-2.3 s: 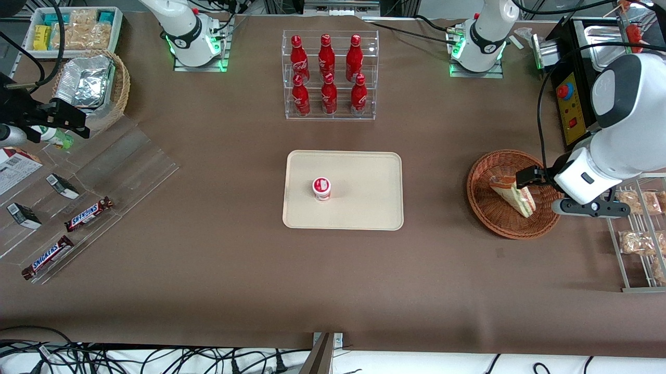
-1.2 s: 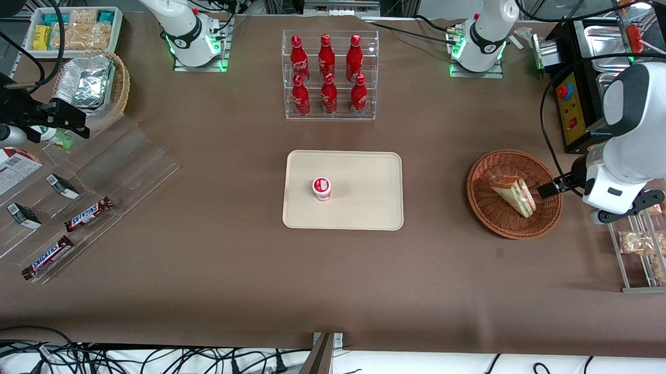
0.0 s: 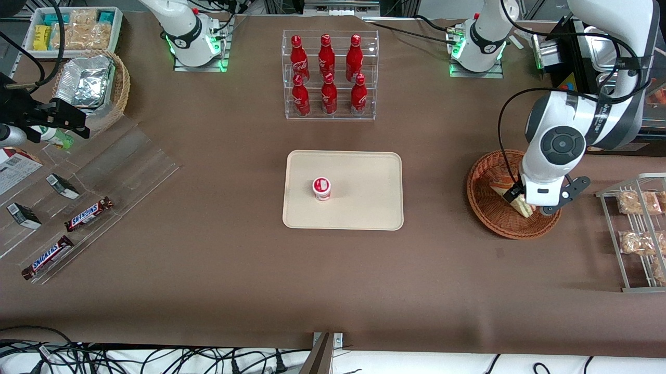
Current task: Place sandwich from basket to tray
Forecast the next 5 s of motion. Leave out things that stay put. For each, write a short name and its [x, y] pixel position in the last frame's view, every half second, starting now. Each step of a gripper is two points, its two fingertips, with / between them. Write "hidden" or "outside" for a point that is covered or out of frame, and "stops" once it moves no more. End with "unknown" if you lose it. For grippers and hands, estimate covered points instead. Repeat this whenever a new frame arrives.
wrapped triangular sandwich: [514, 195] [514, 195] [514, 195] [514, 195] [514, 195] [517, 197] [521, 199] [515, 197] [475, 181] [415, 171] [379, 181]
gripper: [513, 195]/[538, 175] [504, 188]/[527, 169] [513, 190]/[535, 171] [507, 191]/[527, 172] [505, 191]/[520, 176] [508, 189]/[516, 181] [509, 188]/[517, 182] [517, 181]/[527, 177] [468, 159]/[479, 156] [408, 150]/[419, 149] [368, 161]/[378, 161]

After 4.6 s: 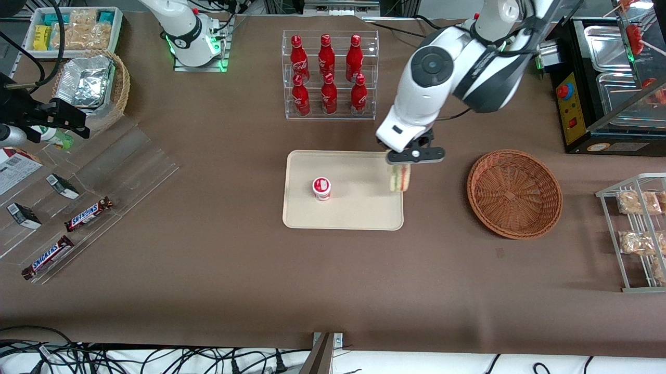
wrapped triangular sandwich: [400, 171] [373, 184] [368, 192] stops
gripper: [394, 152]/[405, 151] [367, 165]/[377, 165] [365, 175]/[374, 175] [363, 181]/[373, 180] [362, 182]/[371, 182] [362, 178]/[371, 178] [362, 178]/[371, 178] [363, 178]/[372, 178] [361, 178]/[374, 177] [354, 176]/[381, 175] [354, 174]/[382, 173]

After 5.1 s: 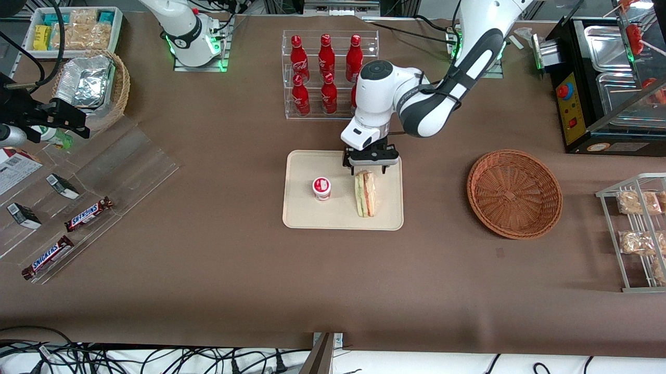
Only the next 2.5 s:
gripper: [354, 173]/[382, 172] [352, 170]/[382, 163] [388, 184]/[421, 171] [425, 197]/[459, 183] [454, 206]/[491, 195] [509, 206]/[548, 204]

